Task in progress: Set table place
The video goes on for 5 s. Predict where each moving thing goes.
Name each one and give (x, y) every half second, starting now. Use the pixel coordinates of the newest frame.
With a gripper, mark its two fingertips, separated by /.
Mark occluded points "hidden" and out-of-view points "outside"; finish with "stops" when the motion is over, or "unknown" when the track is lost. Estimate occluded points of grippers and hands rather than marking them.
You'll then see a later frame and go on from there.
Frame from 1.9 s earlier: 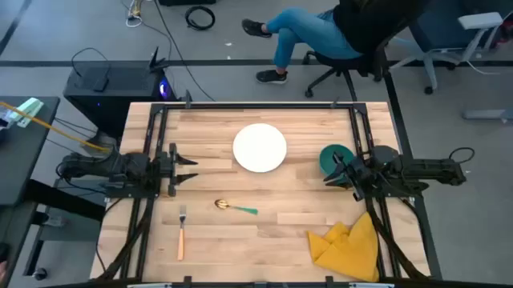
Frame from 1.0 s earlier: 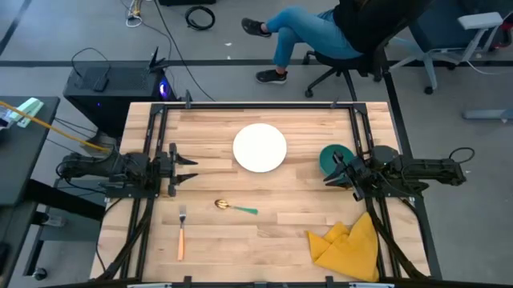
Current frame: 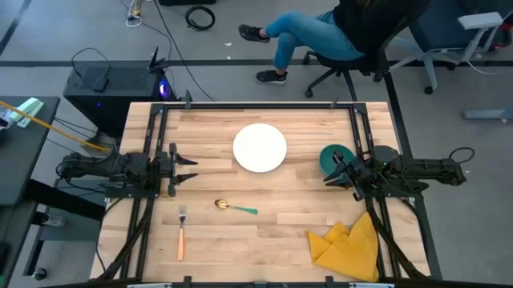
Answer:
robot's right gripper: (325, 184)/(323, 180) (325, 184)/(323, 180) (325, 184)/(324, 180) (325, 185)/(324, 182) (325, 185)/(324, 182) (330, 175)/(328, 172) (363, 150)/(362, 145) (346, 92)/(348, 89) (287, 94)/(290, 92) (266, 129)/(268, 127) (263, 142)/(265, 140)

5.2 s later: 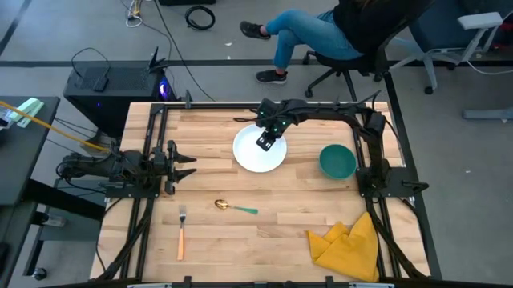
white plate: (260, 148) (259, 156) (258, 164) (257, 171) stops
robot's right gripper: (264, 142)/(266, 140) (267, 148)/(269, 146) (267, 158)/(269, 155) (266, 179)/(267, 176) (266, 179)/(267, 177) (264, 172)/(265, 169) (297, 120)/(300, 118) (334, 133)/(338, 132) (347, 159)/(350, 158) (347, 154)/(351, 153) (349, 152)/(352, 151)

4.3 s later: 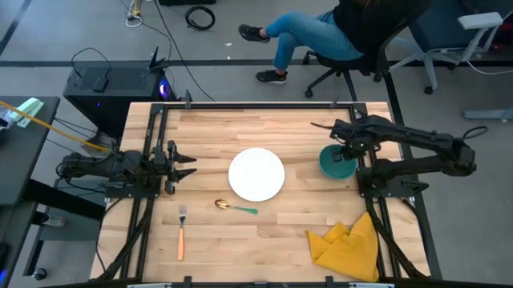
green bowl: (337, 162) (337, 162) (337, 162) (337, 162) (337, 162) (337, 162) (335, 158) (321, 142) (299, 122) (266, 119) (251, 149)
robot's right gripper: (346, 157)/(349, 156) (349, 151)/(352, 151) (350, 154)/(355, 154) (348, 153)/(354, 152) (348, 152)/(354, 151) (347, 154)/(353, 152) (348, 153)/(350, 153) (343, 143)/(343, 143) (314, 109)/(314, 109) (273, 104)/(273, 104) (262, 138)/(262, 138)

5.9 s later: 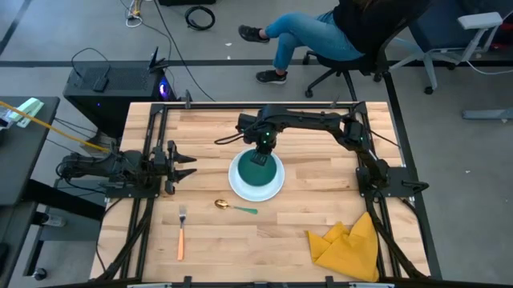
robot's right gripper: (265, 154)/(265, 154) (264, 154)/(264, 154) (264, 155)/(264, 155) (264, 156)/(264, 156) (263, 157)/(263, 155) (263, 157)/(264, 155) (263, 157)/(264, 155) (263, 157)/(264, 154) (263, 153)/(264, 151) (258, 140)/(259, 137) (283, 148)/(283, 144)

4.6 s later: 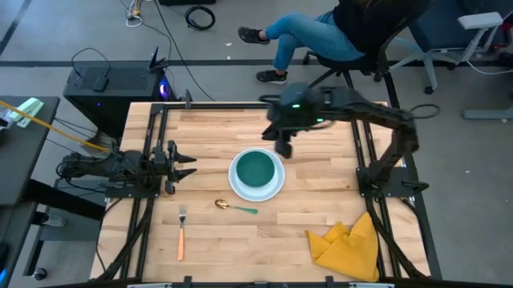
robot's left gripper: (197, 160)/(197, 169) (197, 160)/(197, 169) (197, 160)/(197, 169) (197, 160)/(197, 169) (197, 160)/(197, 169) (187, 165)/(182, 173) (135, 165)/(126, 176) (184, 171)/(177, 177) (179, 202)/(186, 204) (173, 224)/(182, 224) (180, 232)/(189, 232)
robot's right gripper: (263, 140)/(263, 136) (286, 154)/(287, 150) (304, 167)/(305, 164) stops

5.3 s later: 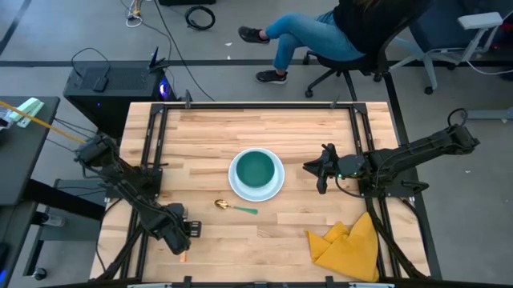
fork with orange handle: (184, 234) (183, 235) (182, 235) (180, 235) (189, 235) (190, 215) (194, 172) (199, 159) (205, 163) (211, 168) (215, 171)
robot's left gripper: (178, 233)/(187, 233) (176, 234)/(185, 234) (178, 233)/(184, 234) (179, 233)/(183, 234) (187, 236)/(189, 236) (193, 212)/(196, 213) (193, 171)/(196, 171) (201, 158)/(203, 158) (210, 166)/(212, 166) (215, 171)/(217, 171) (213, 172)/(215, 172)

